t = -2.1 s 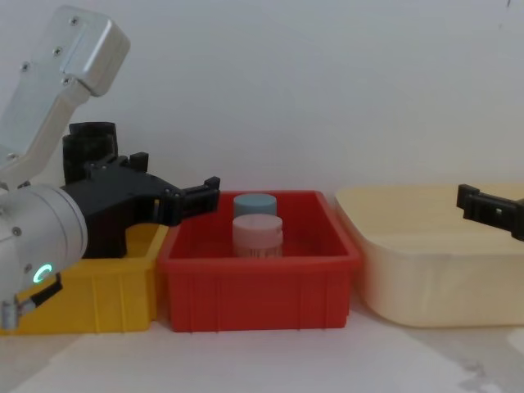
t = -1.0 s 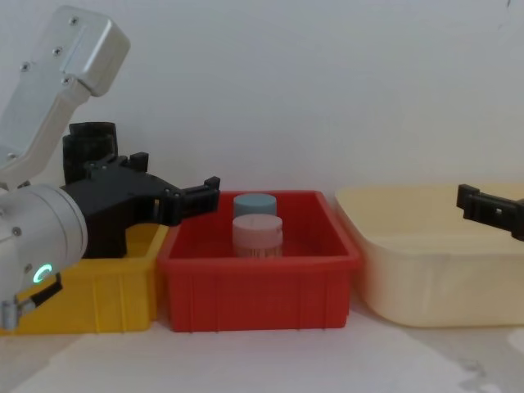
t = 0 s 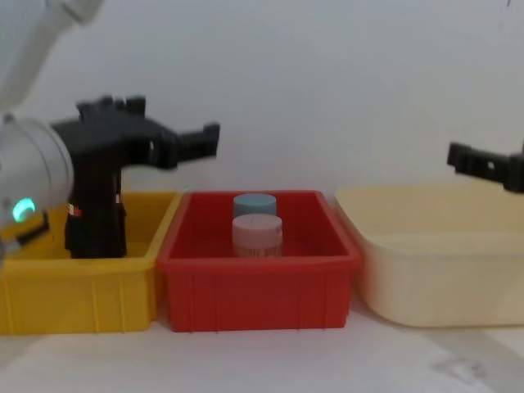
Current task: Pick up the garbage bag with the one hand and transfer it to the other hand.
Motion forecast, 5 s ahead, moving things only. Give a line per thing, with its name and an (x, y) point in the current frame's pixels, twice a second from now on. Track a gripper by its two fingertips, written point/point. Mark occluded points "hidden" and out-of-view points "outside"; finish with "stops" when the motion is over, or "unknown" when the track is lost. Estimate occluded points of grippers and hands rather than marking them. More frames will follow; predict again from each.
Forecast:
left gripper: (138, 107)/(213, 140) (97, 119)/(166, 145) (57, 130)/(119, 150) (16, 142)/(72, 155) (42, 157)/(92, 171) (59, 166)/(105, 180) (71, 170)/(113, 183) (73, 171)/(114, 184) (73, 171)/(114, 185) (81, 174)/(111, 184) (89, 176)/(108, 183)
right gripper: (454, 157)/(522, 148) (396, 151)/(460, 145) (338, 146)/(395, 142) (281, 140)/(331, 138) (263, 155)/(311, 152) (245, 174)/(292, 169) (226, 195)/(273, 187) (223, 213)/(266, 203) (229, 230)/(267, 218) (232, 233)/(259, 221) (235, 236)/(252, 225)

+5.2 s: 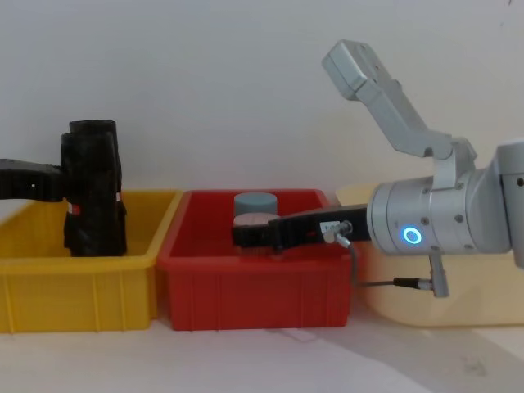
black garbage bag roll: (93, 209) (92, 209) (92, 209) (98, 193) (113, 153) (131, 110) (204, 54) (285, 36) (335, 35) (349, 35) (353, 34)
toothpick jar with pink lid: (258, 255) (258, 255) (258, 255) (264, 238) (281, 197) (301, 153) (392, 102) (486, 110) hidden hidden hidden
left gripper: (92, 177)/(106, 183) (92, 177)/(106, 183) (92, 177)/(106, 183) (96, 160)/(111, 166) (108, 118)/(122, 124) (124, 73)/(137, 79) (199, 14)/(210, 16) (286, 0)/(296, 0) (340, 0)/(350, 0) (353, 0)/(363, 0) (358, 0)/(367, 0)
right gripper: (236, 237)/(249, 226) (236, 237)/(249, 226) (236, 237)/(249, 226) (243, 219)/(256, 209) (261, 174)/(273, 168) (283, 127)/(294, 123) (374, 78)/(383, 76) (466, 87)/(474, 85) outside outside (494, 124)/(522, 122)

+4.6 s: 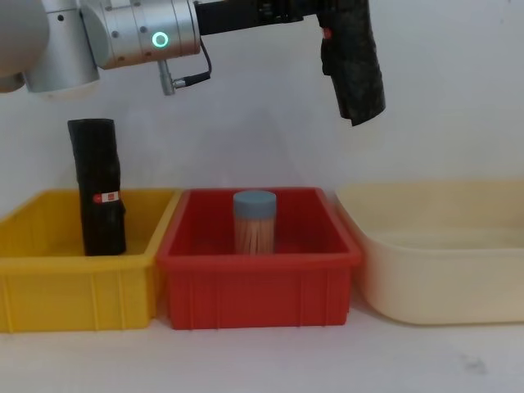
black garbage bag roll: (350, 34) (354, 34) (354, 34) (355, 34) (355, 34) (355, 34) (355, 34) (351, 34) (350, 34) (397, 95) (456, 171)
right gripper: outside (494, 124)/(522, 122) (431, 91)/(467, 86) (368, 59)/(409, 49) (342, 52)/(387, 34) (319, 72)/(368, 52) (319, 77)/(360, 58) (323, 77)/(344, 64) (324, 78)/(340, 66) (364, 87)/(384, 77) (415, 99)/(440, 90)

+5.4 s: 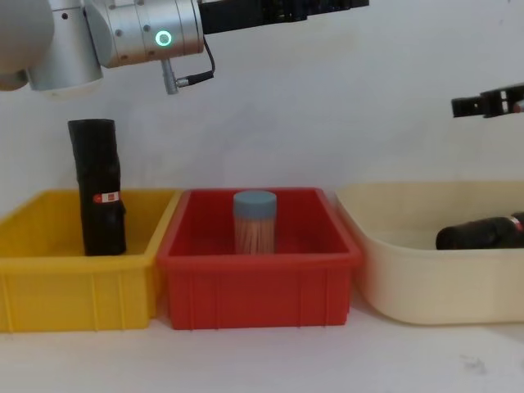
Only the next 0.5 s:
right gripper: (455, 108)/(485, 101) (474, 113)/(503, 105)

